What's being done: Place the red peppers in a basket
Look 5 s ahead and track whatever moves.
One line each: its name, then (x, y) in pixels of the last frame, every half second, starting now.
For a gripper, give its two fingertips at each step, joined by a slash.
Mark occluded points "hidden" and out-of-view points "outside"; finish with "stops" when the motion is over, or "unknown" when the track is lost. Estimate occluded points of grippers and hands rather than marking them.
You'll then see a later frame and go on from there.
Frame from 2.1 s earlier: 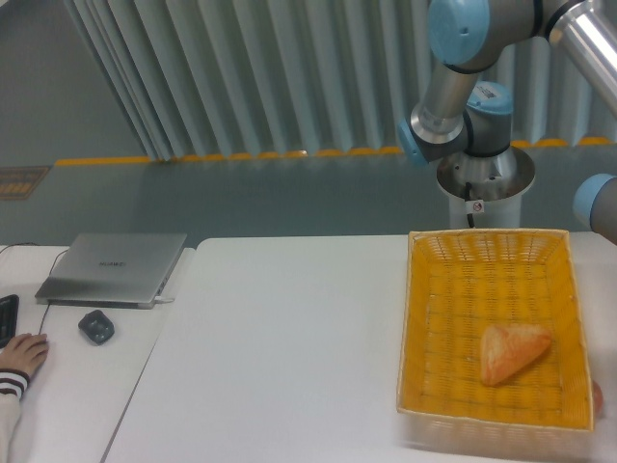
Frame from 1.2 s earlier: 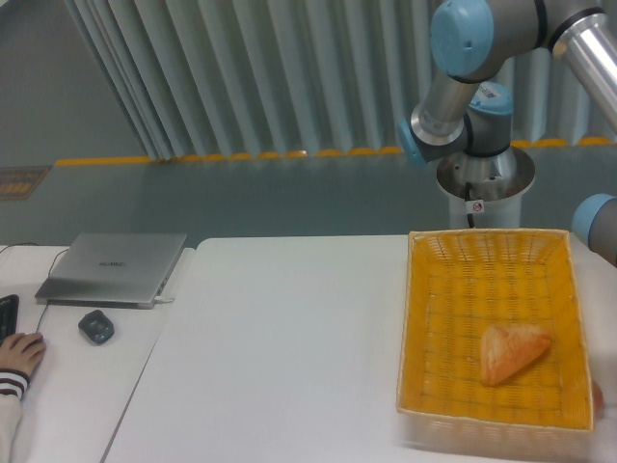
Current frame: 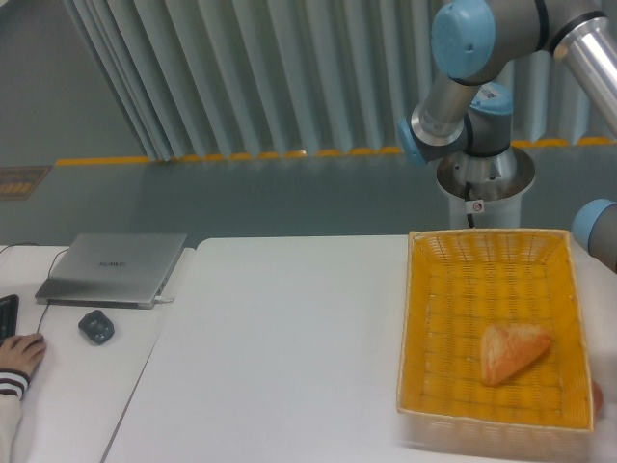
red bell pepper: hidden hidden hidden hidden hidden hidden hidden (555, 350) (532, 343) (505, 348) (489, 368)
gripper: outside outside outside outside outside outside outside outside/(608, 334) (522, 344)/(510, 328) (504, 336)/(492, 319) (515, 341)/(488, 301)

